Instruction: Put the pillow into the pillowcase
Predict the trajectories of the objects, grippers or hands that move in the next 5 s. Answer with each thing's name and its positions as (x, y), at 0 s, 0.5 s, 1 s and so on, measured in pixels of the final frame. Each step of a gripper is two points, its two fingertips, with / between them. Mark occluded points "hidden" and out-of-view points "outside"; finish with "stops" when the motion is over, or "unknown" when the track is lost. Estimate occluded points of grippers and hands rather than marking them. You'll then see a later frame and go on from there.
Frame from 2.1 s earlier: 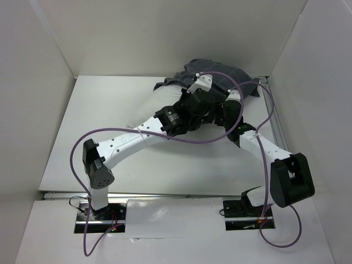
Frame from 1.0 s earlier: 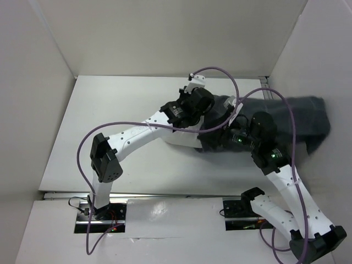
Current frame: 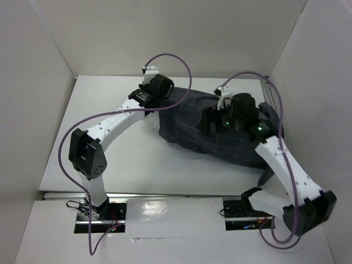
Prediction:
white pillow: (212, 127) (209, 111) (205, 106) (205, 106) (206, 106) (205, 108) (209, 114) (221, 119) (222, 121) (220, 121) (208, 121)
dark checked pillowcase: (222, 129) (220, 108) (224, 99) (226, 98) (227, 98) (227, 100) (231, 108) (235, 114) (234, 114) (233, 113) (222, 104)
robot's left gripper: (149, 98)/(149, 98) (149, 110)/(149, 110) (175, 107)/(175, 107) (184, 105)/(184, 105) (184, 106)/(184, 106) (185, 105)/(185, 105) (197, 110)/(197, 110) (182, 124)/(193, 127) (149, 122)/(170, 126) (158, 107)/(175, 107) (178, 132)/(178, 132)
robot's right gripper: (196, 127)/(212, 120) (195, 116)/(211, 112) (204, 126)/(221, 123) (192, 150)/(206, 149) (191, 133)/(202, 137) (196, 135)/(196, 135) (187, 147)/(187, 147) (184, 160)/(187, 142) (201, 121)/(221, 121) (210, 106)/(229, 112) (212, 118)/(229, 123)

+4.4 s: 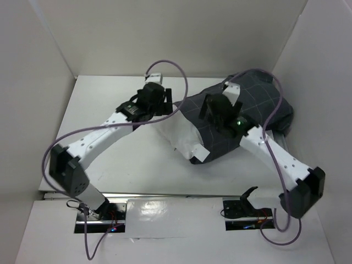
white pillow: (221, 122) (210, 121) (199, 120) (188, 121) (183, 121) (185, 116) (184, 108) (181, 96) (177, 96) (176, 96) (162, 113)
dark checked pillowcase: (234, 114) (224, 105) (211, 98) (192, 99) (183, 100) (185, 99) (185, 94) (184, 94) (181, 94) (180, 94) (164, 98)
robot's left gripper: (153, 107)/(171, 107) (178, 130)/(178, 130) (170, 147)/(170, 147) (150, 147)/(170, 149) (112, 155)/(131, 147) (113, 152)/(131, 144) (117, 153)/(135, 146) (136, 142)/(151, 139) (146, 140)/(160, 135) (160, 126)/(160, 126) (137, 137)/(137, 137)
robot's right gripper: (205, 110)/(225, 116) (216, 114)/(233, 120) (185, 117)/(200, 114) (199, 112)/(218, 109) (154, 186)/(163, 166) (164, 169)/(170, 152) (167, 140)/(167, 140) (164, 97)/(164, 97) (158, 96)/(158, 96) (159, 97)/(159, 97) (146, 130)/(146, 130)

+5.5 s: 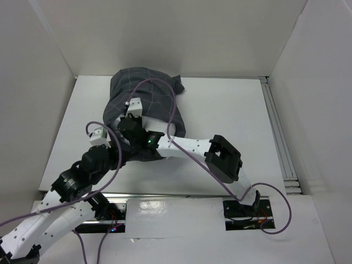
dark checked pillowcase: (145, 108) (136, 115) (137, 109) (137, 103) (136, 102) (136, 102) (137, 103) (144, 104) (149, 105) stops
robot's left gripper: (129, 154)/(129, 154) (117, 162)/(117, 162) (115, 165)/(115, 165) (124, 166)/(138, 164) (130, 158)/(146, 156) (154, 151)/(174, 154) (150, 143)/(165, 141) (159, 130)/(159, 130) (160, 136)/(166, 134) (137, 155)/(157, 153) (125, 161)/(145, 157)
robot's right gripper: (129, 118)/(129, 118) (119, 105)/(120, 105) (104, 121)/(121, 110) (125, 162)/(136, 150) (154, 156)/(169, 144) (182, 137)/(198, 130) (177, 131)/(179, 130) (181, 139)/(181, 139) (188, 154)/(188, 154) (181, 150)/(191, 142) (163, 135)/(171, 124)

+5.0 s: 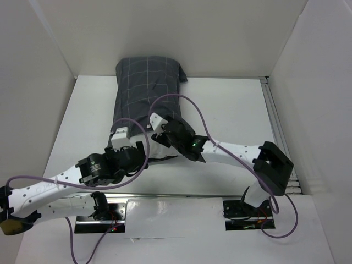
white pillow: (148, 111) (148, 111) (147, 111) (147, 111) (154, 109) (163, 107) (170, 110) (186, 122) (194, 128) stops
dark checked pillowcase: (149, 102) (148, 103) (148, 103) (148, 103) (155, 103) (164, 102) (172, 104) (192, 118) (202, 125) stops
robot's left gripper: (126, 160)/(146, 157) (133, 159)/(150, 157) (138, 156)/(155, 155) (147, 154)/(166, 155) (166, 135)/(166, 135) (172, 110)/(172, 110) (160, 133)/(168, 123) (141, 160)/(159, 151) (120, 145)/(131, 139) (120, 148)/(127, 142) (125, 145)/(133, 138)
robot's right gripper: (163, 134)/(171, 123) (164, 127)/(171, 116) (171, 131)/(179, 120) (183, 126)/(185, 123) (180, 117)/(180, 117) (181, 127)/(181, 127) (187, 140)/(187, 140) (180, 168)/(183, 160) (180, 148)/(193, 133) (158, 137)/(173, 123) (129, 149)/(138, 130)

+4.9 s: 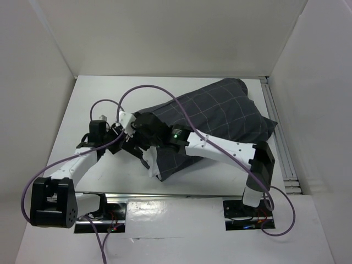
white pillow: (194, 128) (194, 128) (199, 123) (191, 121) (194, 117) (195, 117) (189, 122) (185, 121) (184, 121) (184, 121) (186, 115)
dark checked pillowcase: (202, 125) (202, 125) (208, 122) (198, 120) (191, 120) (189, 121) (190, 124) (189, 122) (188, 122) (188, 122) (188, 116)
robot's left gripper: (124, 146)/(132, 139) (128, 149)/(135, 143) (147, 139)/(147, 139) (137, 124)/(137, 124) (128, 137)/(128, 137) (124, 139)/(124, 139) (127, 140)/(127, 140) (127, 129)/(127, 129) (127, 129)/(127, 129) (125, 128)/(125, 128) (123, 122)/(123, 122)
robot's right gripper: (130, 149)/(139, 130) (140, 153)/(149, 136) (154, 132)/(154, 132) (150, 131)/(150, 131) (166, 116)/(166, 116) (172, 118)/(172, 118) (149, 138)/(165, 133) (145, 133)/(159, 120) (147, 135)/(161, 120) (151, 124)/(167, 108) (176, 112)/(185, 108)

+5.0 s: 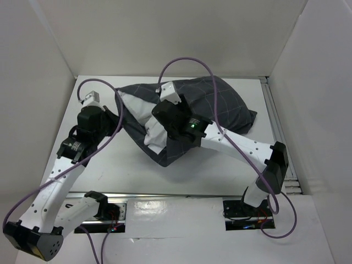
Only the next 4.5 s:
white pillow: (186, 115) (188, 85) (167, 99) (162, 101) (160, 94) (157, 86) (168, 110) (178, 140) (178, 151) (178, 153)
dark checked pillowcase: (188, 116) (179, 86) (171, 101) (168, 102) (167, 97) (166, 91) (174, 116) (183, 144) (183, 153) (182, 155)
robot's left gripper: (123, 119)/(123, 119) (115, 53)/(115, 53) (111, 74)/(111, 74) (107, 78)/(107, 78) (108, 70)/(108, 70) (105, 19)/(105, 19) (126, 59)/(126, 59) (132, 106)/(132, 106) (87, 119)/(103, 107) (129, 134)/(140, 131)
robot's right gripper: (177, 110)/(187, 106) (226, 67)/(228, 67) (175, 84)/(190, 73) (163, 85)/(172, 77) (187, 61)/(187, 61) (145, 45)/(145, 45) (180, 31)/(180, 31) (149, 43)/(149, 43) (145, 100)/(161, 88) (185, 145)/(203, 142)

